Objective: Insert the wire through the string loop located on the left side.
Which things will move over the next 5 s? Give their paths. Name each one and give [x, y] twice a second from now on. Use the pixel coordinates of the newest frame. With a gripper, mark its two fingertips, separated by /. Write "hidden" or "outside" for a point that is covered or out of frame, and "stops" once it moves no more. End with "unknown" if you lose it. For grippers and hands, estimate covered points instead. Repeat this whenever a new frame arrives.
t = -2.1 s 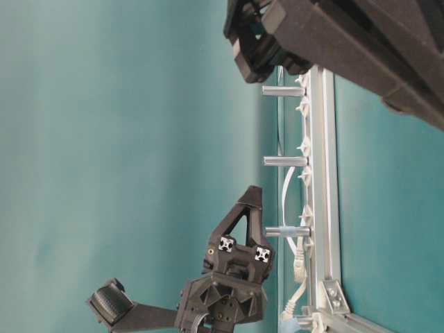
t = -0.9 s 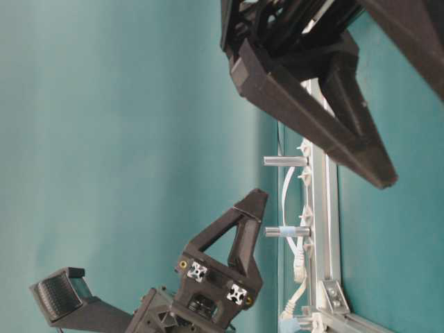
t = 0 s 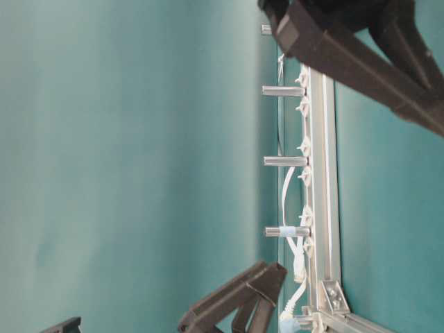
left gripper: [282, 267]/[264, 262] [291, 282]/[272, 275] [298, 323]/[279, 307] stops
right gripper: [443, 139]/[443, 62] [437, 132]/[443, 59] [443, 132]/[443, 56] [443, 117]/[443, 41] [443, 110]/[443, 43] [443, 104]/[443, 68] [443, 87]/[443, 76] [443, 87]/[443, 76] [443, 98]/[443, 88] [443, 106]/[443, 95] [443, 113]/[443, 102]

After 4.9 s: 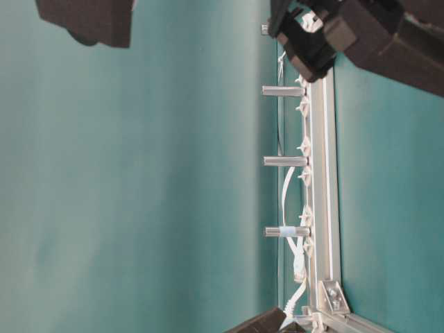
black USB cable: hidden hidden hidden hidden [431, 215] [429, 215] [429, 215] [428, 215] [425, 216] [412, 220] [410, 202]
left gripper: [300, 325]/[281, 309] [300, 325]/[281, 309] [300, 325]/[281, 309] [300, 325]/[281, 309] [300, 325]/[281, 310] [301, 326]/[282, 311] [302, 327]/[282, 311] [304, 330]/[284, 315] [304, 332]/[284, 325] outside outside
right gripper: [443, 111]/[443, 101] [443, 120]/[443, 109] [443, 130]/[443, 119] [443, 181]/[443, 169] [420, 202]/[437, 192] [419, 203]/[436, 193] [419, 203]/[436, 193] [418, 203]/[435, 193] [416, 203]/[432, 194] [405, 229]/[421, 222] [410, 291]/[426, 284]

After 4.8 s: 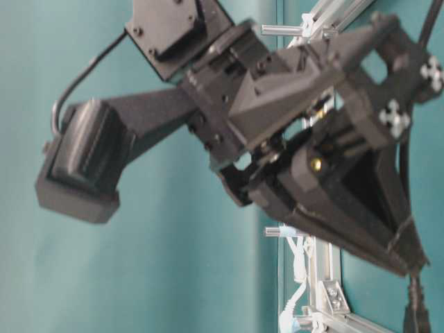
black USB cable: [409, 208] [413, 193] [416, 190] [418, 194] [417, 194] [417, 194] [418, 198] [421, 216] [420, 228] [416, 280] [419, 295]
right gripper: [407, 275]/[423, 268] [414, 317]/[430, 310] [416, 332]/[432, 328] [415, 332]/[432, 332] [415, 332]/[432, 332] [415, 332]/[432, 332] [415, 332]/[431, 332] [413, 332]/[430, 332] [410, 332]/[432, 332] [388, 332]/[443, 332] [388, 332]/[443, 332]

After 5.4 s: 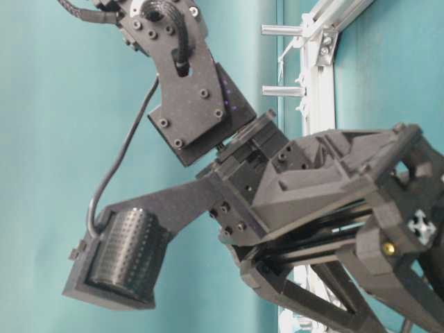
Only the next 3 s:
black USB cable: [409, 316] [407, 322] [416, 327] hidden hidden hidden hidden
right gripper: [388, 332]/[443, 332] [388, 332]/[443, 332] [388, 332]/[443, 332] [371, 332]/[427, 332] [278, 332]/[335, 332] [245, 313]/[298, 320] [226, 289]/[274, 305]

